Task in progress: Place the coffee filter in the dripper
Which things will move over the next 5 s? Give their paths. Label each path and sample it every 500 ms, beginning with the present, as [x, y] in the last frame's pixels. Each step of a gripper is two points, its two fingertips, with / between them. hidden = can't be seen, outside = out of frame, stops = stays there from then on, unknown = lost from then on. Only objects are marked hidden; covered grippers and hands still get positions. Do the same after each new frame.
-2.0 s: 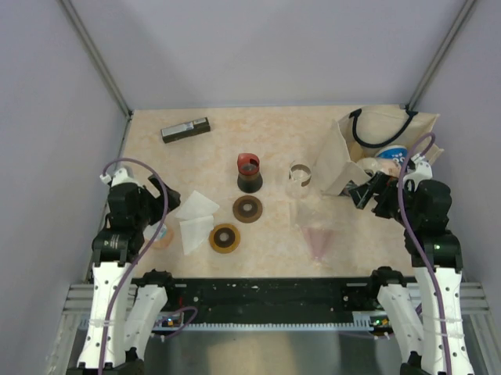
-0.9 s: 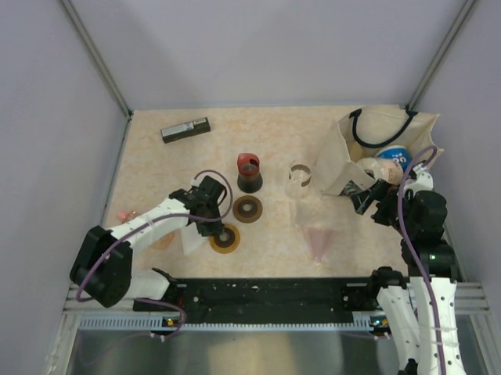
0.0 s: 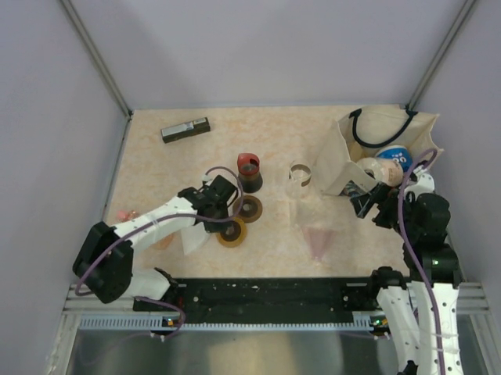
light wooden ring holder: [231, 232] [250, 208] [258, 200] [256, 193] [257, 189] [266, 182] [259, 184] [259, 180] [253, 175] [238, 159] [244, 159]
robot's left gripper: [224, 230]/[224, 230] [244, 206]/[244, 206] [251, 199]/[251, 199] [249, 193]/[249, 193] [240, 192]/[255, 190] [226, 189]/[248, 181] [241, 190]/[249, 185] [249, 180]/[249, 180] [243, 180]/[244, 179] [228, 162]/[229, 161] [235, 158]/[236, 156]
robot's right gripper: [353, 197]/[378, 204] [331, 201]/[345, 192] [280, 200]/[291, 189] [260, 199]/[274, 191] [263, 192]/[265, 191] [275, 187]/[276, 185] [267, 188]/[267, 186] [268, 187]/[268, 185] [264, 207]/[278, 179] [281, 202]/[309, 182] [309, 199]/[337, 188]

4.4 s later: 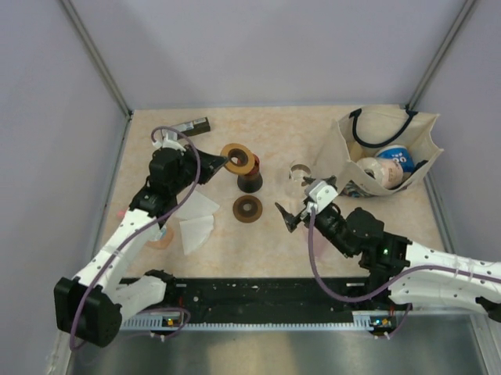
light wooden ring holder: [237, 159] [242, 159] [248, 160] stops
robot's left gripper: [226, 160]/[227, 159] [234, 159]/[235, 158] [239, 160]/[240, 159] [238, 156]/[240, 154] [232, 166]/[240, 159] [219, 171]/[239, 160] [187, 205]/[209, 194] [190, 220]/[211, 209] [191, 221]/[212, 210] [190, 225]/[212, 214] [188, 225]/[210, 213]
robot's right gripper: [276, 202]/[303, 178] [307, 200]/[335, 188] [308, 200]/[336, 190] [307, 201]/[335, 190] [306, 200]/[334, 190] [279, 196]/[309, 184] [287, 210]/[315, 200] [291, 211]/[315, 199] [289, 210]/[311, 196] [292, 206]/[312, 190] [290, 210]/[305, 196]

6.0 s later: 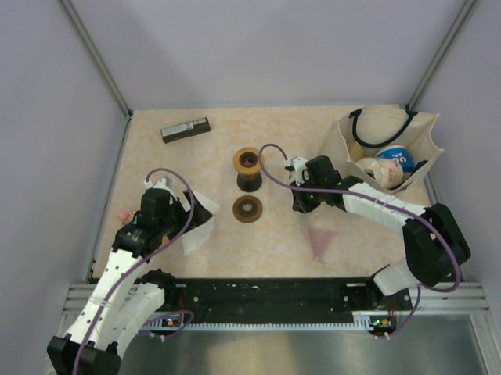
clear glass dripper: [308, 213] [304, 218] [277, 218] [264, 216] [257, 206] [251, 183] [249, 156] [249, 150] [249, 148] [249, 146] [250, 144]
pink glass dripper: [321, 242] [317, 242] stops
robot's left gripper: [188, 226]/[210, 214] [193, 222]/[214, 211] [224, 214]/[239, 205] [244, 216]/[257, 213] [249, 214]/[249, 214] [234, 171]/[234, 171] [237, 152]/[237, 152] [237, 152]/[237, 152] [236, 149]/[237, 149] stops
robot's right gripper: [295, 207]/[296, 206] [286, 208]/[287, 207] [267, 232]/[267, 231] [259, 232]/[259, 230] [260, 242]/[253, 212] [270, 190]/[296, 165] [291, 182]/[323, 170] [297, 180]/[328, 171] [294, 182]/[325, 173] [295, 181]/[326, 172] [288, 167]/[317, 161]

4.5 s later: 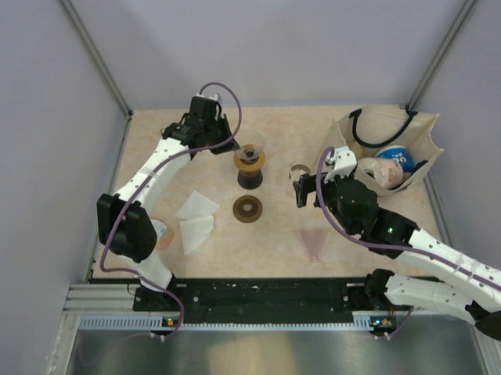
clear glass dripper: [249, 146] [250, 144] [250, 138] [251, 135] [251, 137] [251, 140] [250, 142] stops
robot's left gripper: [237, 147]/[237, 147] [237, 145]/[237, 145] [239, 142]/[239, 142] [239, 135]/[239, 135] [240, 138]/[240, 138] [240, 142]/[240, 142] [238, 144]/[239, 144] [239, 144]/[239, 144] [240, 148]/[240, 148] stops
robot's right gripper: [295, 181]/[326, 172] [286, 167]/[315, 161] [269, 164]/[296, 157] [274, 158]/[302, 152] [277, 157]/[305, 151] [277, 156]/[305, 151] [270, 153]/[298, 148] [256, 142]/[280, 138] [254, 138]/[270, 135] [257, 140]/[264, 139] [261, 141]/[261, 141]

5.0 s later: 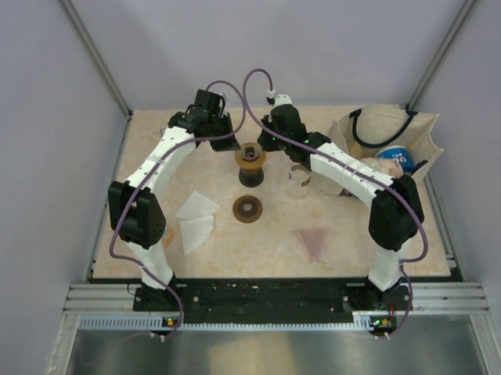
robot's left gripper: [239, 149]/[239, 149] [238, 151]/[238, 151] [239, 149]/[239, 149] [238, 147]/[238, 147] [238, 147]/[238, 146] [239, 147]/[239, 147] [237, 149]/[240, 148] [232, 144]/[249, 138] [209, 135]/[236, 127] [188, 192]/[213, 183] [211, 208]/[234, 200]
robot's right gripper: [261, 141]/[261, 141] [260, 143]/[261, 143] [261, 143]/[261, 143] [261, 143]/[262, 143] [261, 140]/[261, 140] [261, 141]/[262, 141] [260, 144]/[263, 143] [256, 142]/[268, 140] [269, 134]/[296, 133] [303, 174]/[328, 172] [315, 198]/[336, 196]

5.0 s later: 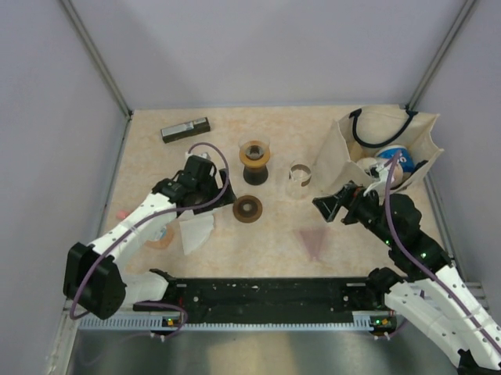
white paper coffee filter: [196, 233] [196, 233] [196, 233] [196, 233] [195, 234] [193, 236] [195, 236] [220, 224] [228, 226] stops
robot's left gripper: [212, 208]/[236, 200] [195, 219]/[220, 211] [194, 237]/[217, 231] [199, 237]/[212, 234] [198, 231]/[215, 227] [204, 231]/[209, 229] [208, 228]/[208, 228] [221, 215]/[221, 215] [223, 219]/[223, 219] stops
robot's right gripper: [315, 199]/[336, 197] [315, 204]/[337, 202] [315, 205]/[338, 204] [315, 205]/[338, 204] [316, 205]/[339, 203] [317, 204]/[341, 202] [317, 204]/[341, 202] [284, 221]/[303, 211] [249, 231]/[267, 214] [239, 232]/[255, 216] [234, 224]/[242, 216]

